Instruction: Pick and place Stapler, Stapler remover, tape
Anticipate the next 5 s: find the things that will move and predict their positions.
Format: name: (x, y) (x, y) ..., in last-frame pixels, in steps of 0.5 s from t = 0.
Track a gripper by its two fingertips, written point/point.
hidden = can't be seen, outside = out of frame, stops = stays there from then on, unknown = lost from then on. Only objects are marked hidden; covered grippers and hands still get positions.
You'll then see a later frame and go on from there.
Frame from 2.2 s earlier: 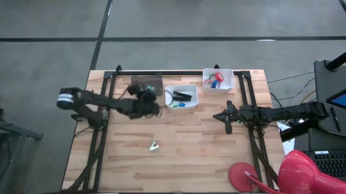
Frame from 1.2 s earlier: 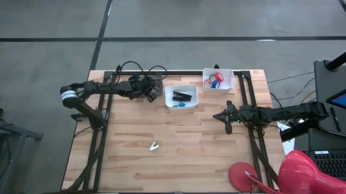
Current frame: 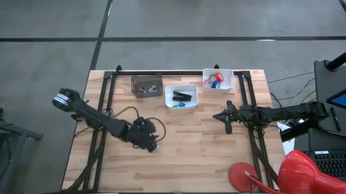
white staple remover: (154, 146) hidden hidden hidden hidden hidden hidden hidden (146, 88) stops
robot's left gripper: (156, 131)/(159, 135) (153, 136)/(156, 140) (152, 139)/(155, 143) (154, 142)/(155, 143) (155, 139)/(155, 139) (158, 123)/(158, 123) (149, 90)/(149, 90) (145, 83)/(146, 84) (157, 93)/(158, 93) (147, 109)/(147, 109) (138, 107)/(138, 107)

